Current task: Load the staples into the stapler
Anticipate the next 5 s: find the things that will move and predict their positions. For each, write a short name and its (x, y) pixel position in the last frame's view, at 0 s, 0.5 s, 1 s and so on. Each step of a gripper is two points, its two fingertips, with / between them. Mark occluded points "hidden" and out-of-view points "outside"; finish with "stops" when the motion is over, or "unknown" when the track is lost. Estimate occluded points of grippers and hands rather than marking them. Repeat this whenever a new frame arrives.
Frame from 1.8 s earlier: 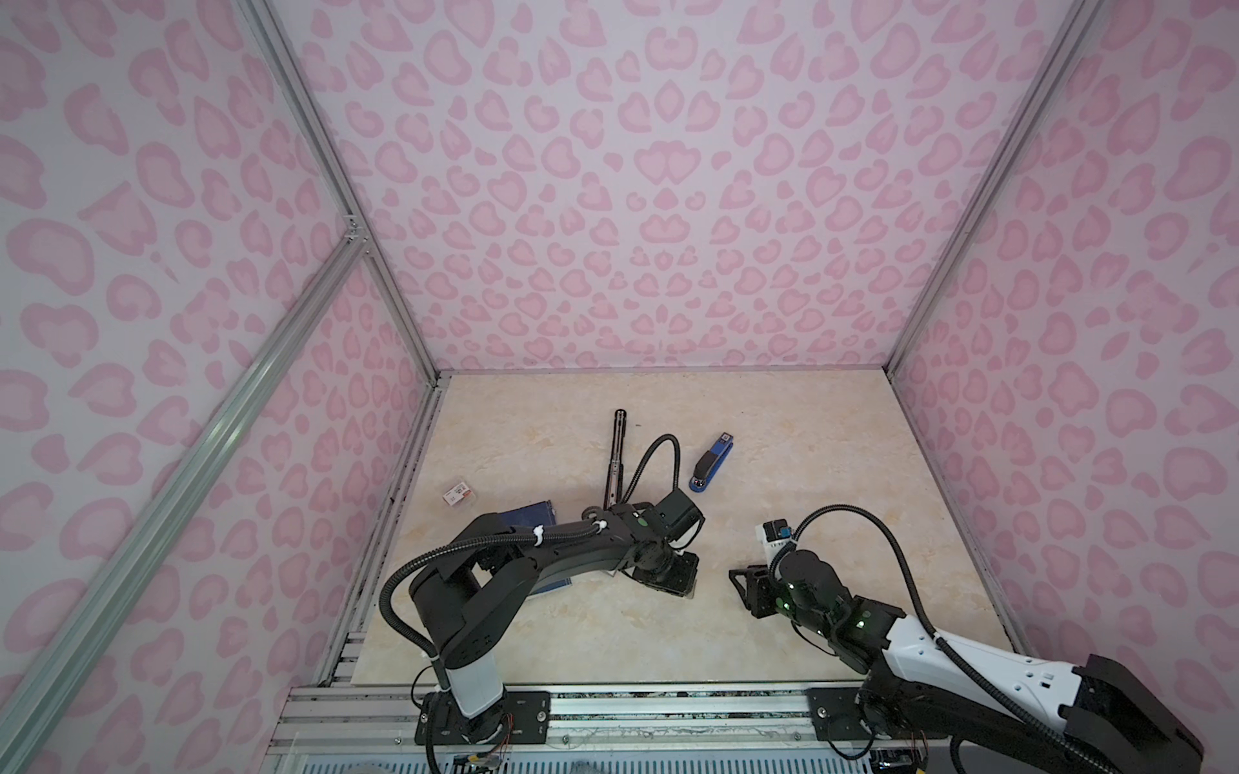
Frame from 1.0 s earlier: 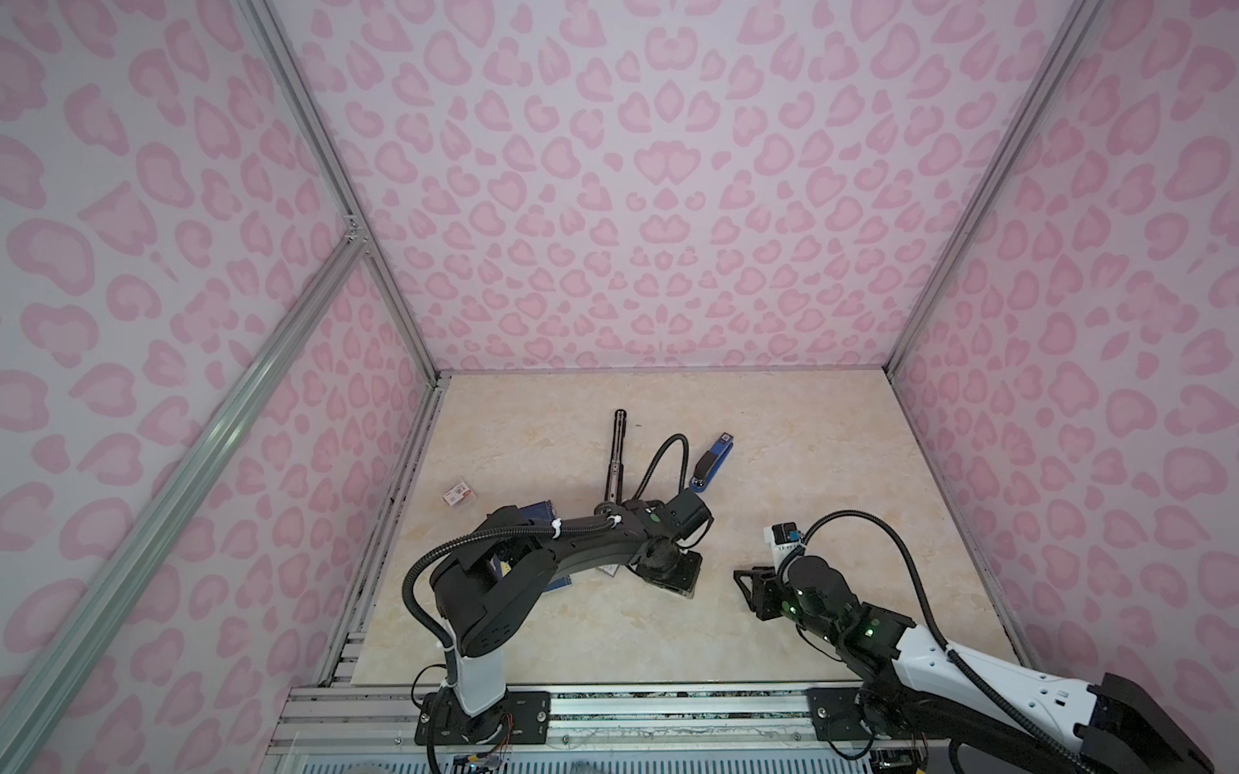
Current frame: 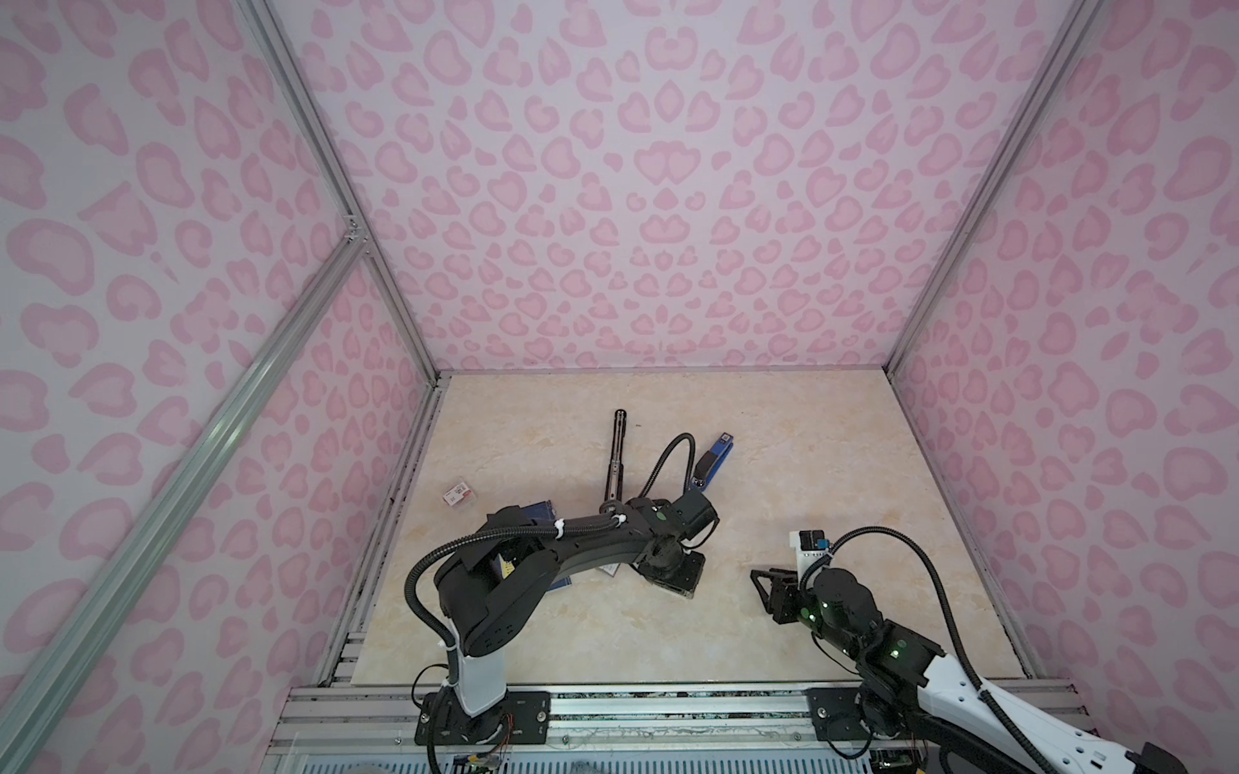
silver staple strip: hidden hidden hidden hidden (660, 480) (670, 481) (680, 482) stops
robot's left gripper: (680, 583)/(688, 586) (682, 587)/(684, 587) (683, 583)/(684, 583) (679, 555)/(680, 555) (655, 501)/(656, 501) (670, 478)/(670, 478) (679, 484)/(679, 484) stops
robot's right gripper: (752, 574)/(768, 573) (753, 573)/(769, 572) (755, 571)/(772, 570) (749, 558)/(766, 557) (722, 498)/(736, 499) (709, 466)/(715, 465) (706, 462)/(701, 456) (695, 469)/(689, 462) (689, 474)/(685, 468) stops

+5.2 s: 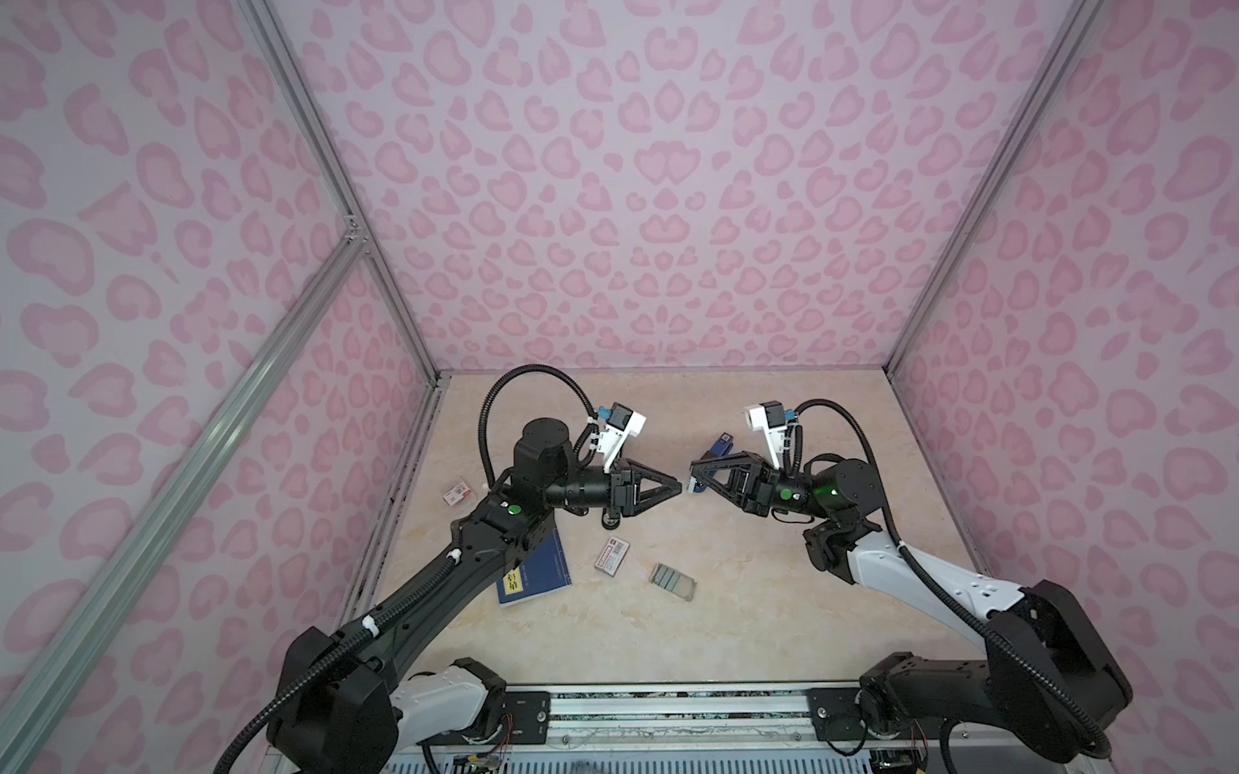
long black stapler: (616, 470) (616, 470) (616, 470) (619, 470) (626, 471) (640, 474) stops
silver staple strip: (691, 484) (705, 486) (709, 495) (710, 501) (712, 505) (712, 505) (705, 517) (690, 560) (683, 569) (683, 569) hidden
robot's left gripper: (676, 483)/(680, 488) (628, 484)/(646, 485) (592, 494)/(617, 493) (603, 481)/(625, 481) (624, 491)/(644, 490) (637, 499)/(656, 498) (640, 504)/(664, 503) (598, 504)/(625, 501) (590, 521)/(616, 518) (616, 541)/(639, 540) (659, 559)/(678, 561)
robot's right gripper: (694, 468)/(692, 466) (709, 469)/(708, 467) (710, 485)/(710, 482) (715, 491)/(715, 488) (715, 492)/(715, 490) (713, 493)/(714, 490) (713, 485)/(714, 483) (707, 462)/(711, 460) (707, 484)/(714, 482) (707, 540)/(715, 537) (718, 561)/(726, 558)

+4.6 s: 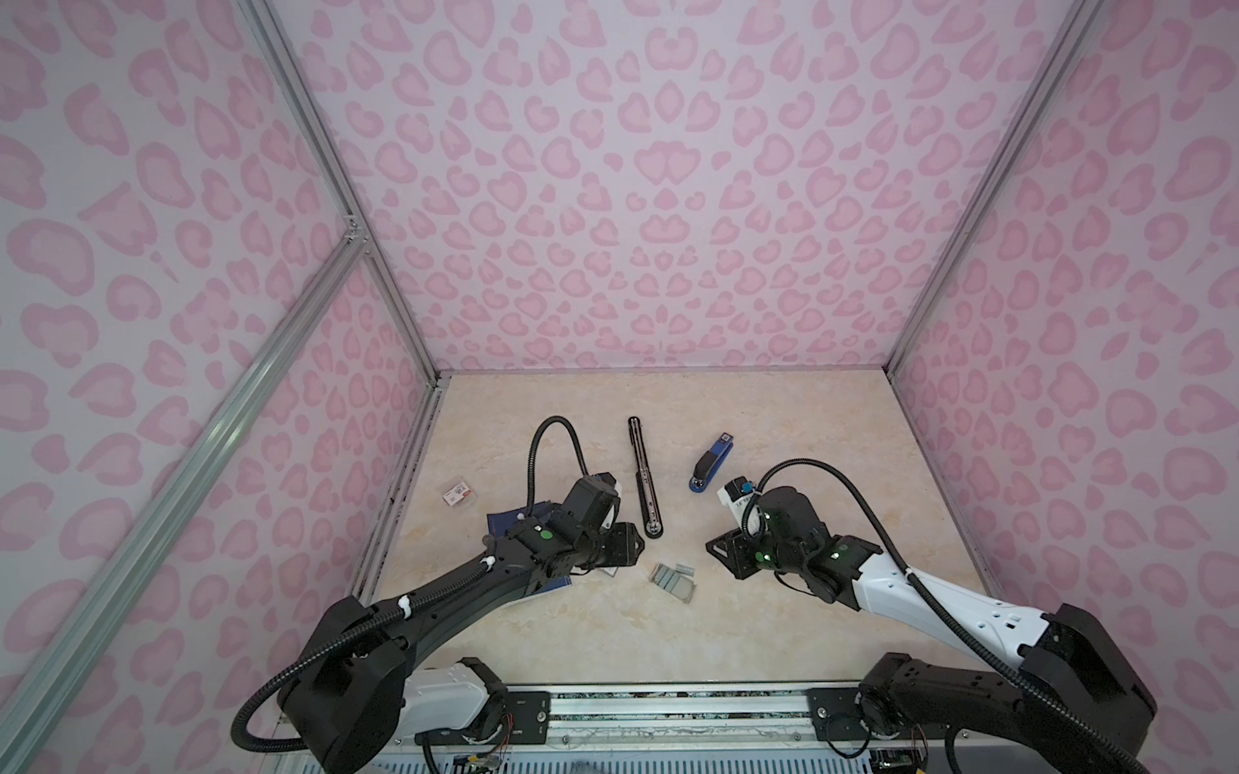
robot's left gripper: (622, 547)/(644, 546) (667, 559)/(686, 561) (685, 567)/(706, 571) (702, 581)/(724, 587) (688, 584)/(709, 590) (681, 562)/(705, 567) (678, 564)/(695, 568) (682, 567)/(694, 570) (687, 566)/(693, 568) (681, 572)/(690, 576) (688, 577)/(688, 578)
robot's right gripper: (707, 547)/(715, 543) (721, 560)/(729, 557) (738, 560)/(745, 558) (744, 558)/(752, 556) (751, 555)/(759, 554) (753, 555)/(760, 554) stops

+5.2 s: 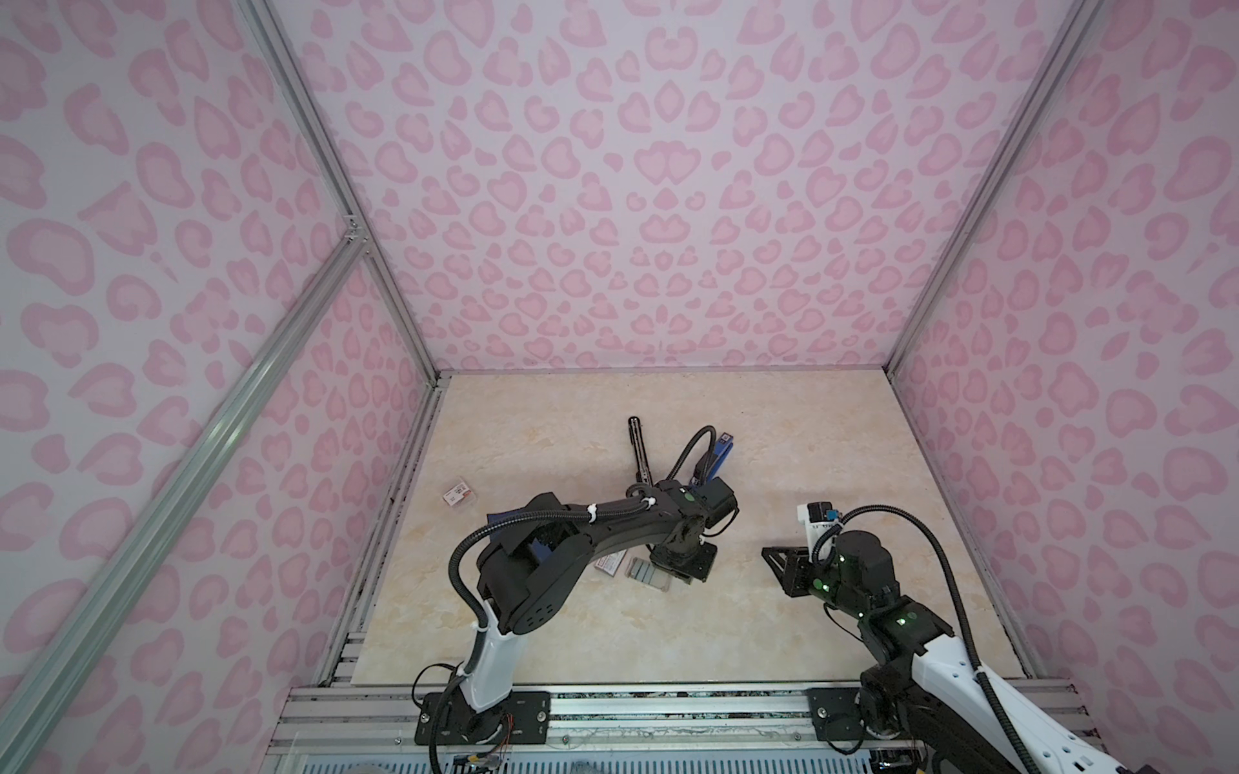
silver staple strip: (685, 579) (684, 509) (696, 483) (708, 484) (710, 484) (707, 485) (703, 486) (686, 479) (668, 472) (649, 477) hidden
robot's left gripper: (688, 576)/(689, 576) (680, 512)/(681, 512) (697, 482)/(697, 482) (709, 487)/(709, 487) (711, 487)/(711, 488) (710, 488)/(711, 488) (705, 485)/(709, 489) (656, 480)/(663, 482) (594, 512)/(613, 510) (579, 523)/(605, 519) (582, 527)/(607, 523)
robot's right gripper: (762, 552)/(769, 551) (751, 502)/(761, 501) (733, 453)/(735, 450) (720, 472)/(716, 463) (712, 477)/(709, 471) (709, 476)/(707, 473) (709, 478)/(707, 475) (708, 466)/(708, 464) (663, 459)/(667, 458) (645, 459)/(650, 458) (644, 460)/(650, 459)

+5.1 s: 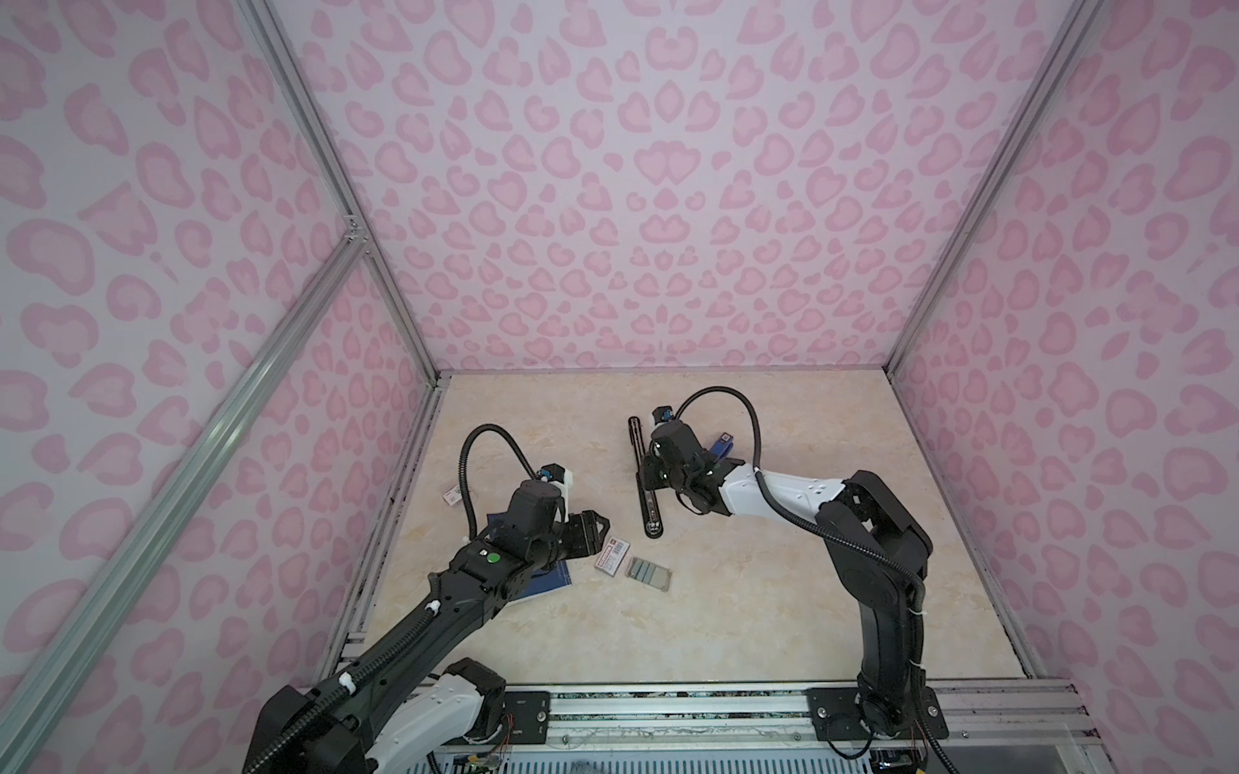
robot's right gripper: (644, 461)/(649, 461) (640, 464)/(645, 463) (640, 467)/(645, 466) (639, 467)/(644, 466) (642, 474)/(648, 474) (639, 469)/(653, 467) (633, 460)/(649, 457) (626, 471)/(643, 467) (629, 479)/(643, 476) (628, 478)/(643, 474) (630, 490)/(644, 486)

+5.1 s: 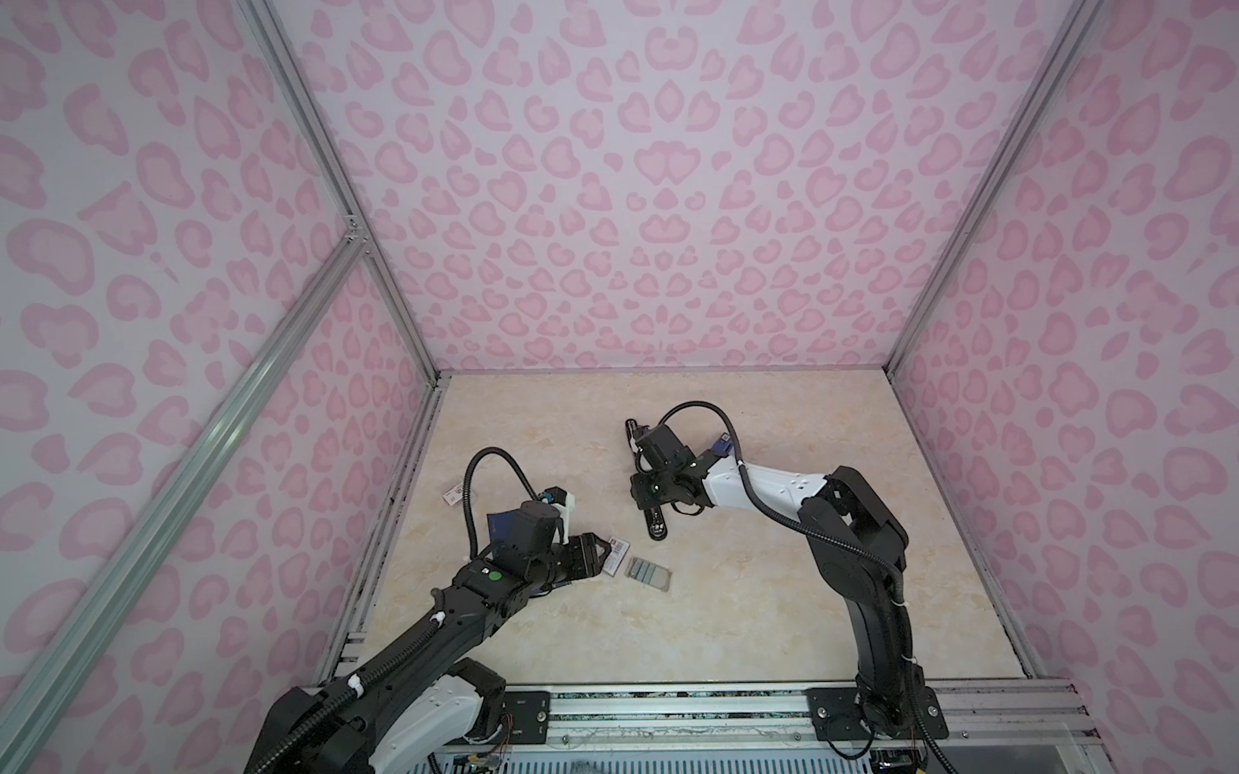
long black stapler: (645, 480) (645, 480) (645, 480) (645, 480) (645, 480) (645, 480) (645, 480) (645, 480) (638, 480) (622, 479) (617, 478)
robot's left gripper: (585, 552)/(609, 548) (585, 552)/(609, 547) (585, 551)/(609, 546) (585, 551)/(609, 546) (585, 551)/(609, 546) (584, 551)/(608, 546) (584, 552)/(608, 547) (586, 543)/(611, 538) (586, 530)/(612, 525) (572, 519)/(605, 512) (580, 484)/(616, 479)
robot's right gripper: (632, 494)/(646, 490) (628, 485)/(647, 480) (628, 483)/(647, 478) (627, 489)/(645, 484) (631, 502)/(649, 496) (631, 499)/(649, 493) (638, 517)/(655, 511) (664, 505)/(681, 501) (659, 517)/(674, 512) (608, 512)/(625, 506) (651, 486)/(669, 483)

